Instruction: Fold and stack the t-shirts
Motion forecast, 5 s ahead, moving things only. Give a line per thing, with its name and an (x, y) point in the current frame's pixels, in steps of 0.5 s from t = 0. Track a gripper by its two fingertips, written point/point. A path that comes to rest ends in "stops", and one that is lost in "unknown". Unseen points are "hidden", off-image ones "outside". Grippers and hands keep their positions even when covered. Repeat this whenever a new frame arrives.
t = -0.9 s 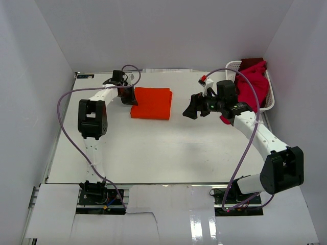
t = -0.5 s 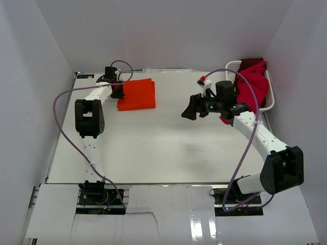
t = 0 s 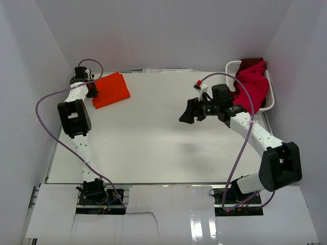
folded orange t-shirt: (111, 90) (111, 90) (111, 90) (111, 90) (111, 91) (107, 92) (103, 93) (102, 94) (102, 94) (101, 92) (99, 88)
robot's left gripper: (96, 96)/(96, 96) (90, 97)/(96, 95) (94, 94)/(99, 93) (109, 95)/(109, 95) (110, 98)/(110, 98) (106, 99)/(106, 99) (94, 100)/(94, 100) (96, 99)/(101, 98) (99, 104)/(107, 101) (99, 102)/(108, 99) (98, 98)/(106, 94)
robot's right gripper: (179, 119)/(188, 115) (180, 123)/(188, 119) (180, 125)/(188, 122) (179, 125)/(187, 122) (179, 126)/(187, 123) stops

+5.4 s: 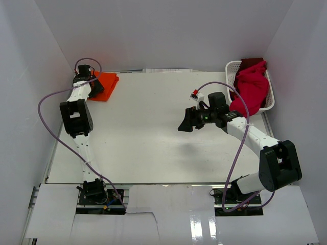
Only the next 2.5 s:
robot's left gripper: (94, 96)/(102, 91) (89, 95)/(95, 89) (90, 92)/(96, 86) (92, 91)/(98, 84) (89, 93)/(100, 84) (81, 99)/(95, 89)

